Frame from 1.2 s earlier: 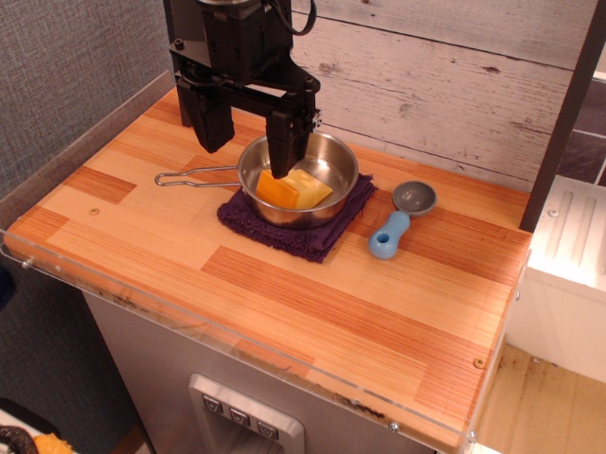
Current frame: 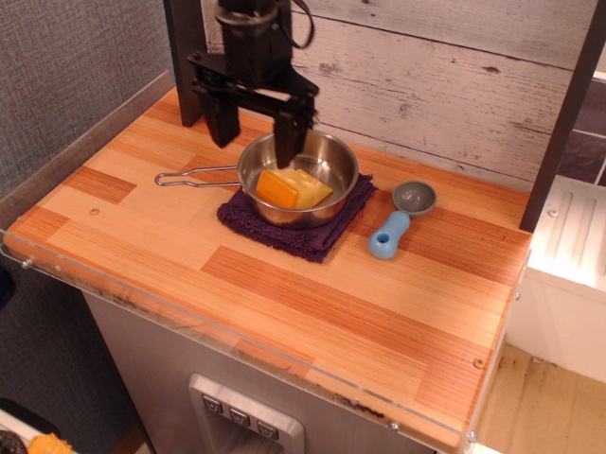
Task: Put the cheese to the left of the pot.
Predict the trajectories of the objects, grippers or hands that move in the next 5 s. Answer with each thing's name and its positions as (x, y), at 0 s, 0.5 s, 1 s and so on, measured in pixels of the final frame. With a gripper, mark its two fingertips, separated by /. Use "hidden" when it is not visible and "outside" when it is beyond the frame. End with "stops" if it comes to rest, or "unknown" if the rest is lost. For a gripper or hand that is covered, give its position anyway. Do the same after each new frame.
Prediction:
yellow cheese wedge: (293, 190) (292, 190) (288, 190) (271, 157) (249, 104) (205, 103) (173, 136) (180, 162) stops
black robot gripper: (223, 146)/(285, 167) (244, 168)/(301, 191) (250, 182)/(306, 204) (239, 151)/(293, 170) (220, 95)/(271, 109) (178, 93)/(226, 105) (145, 125)/(194, 137) (150, 143)/(201, 155) (152, 121)/(207, 136) (163, 101)/(220, 117) (175, 80)/(234, 98)

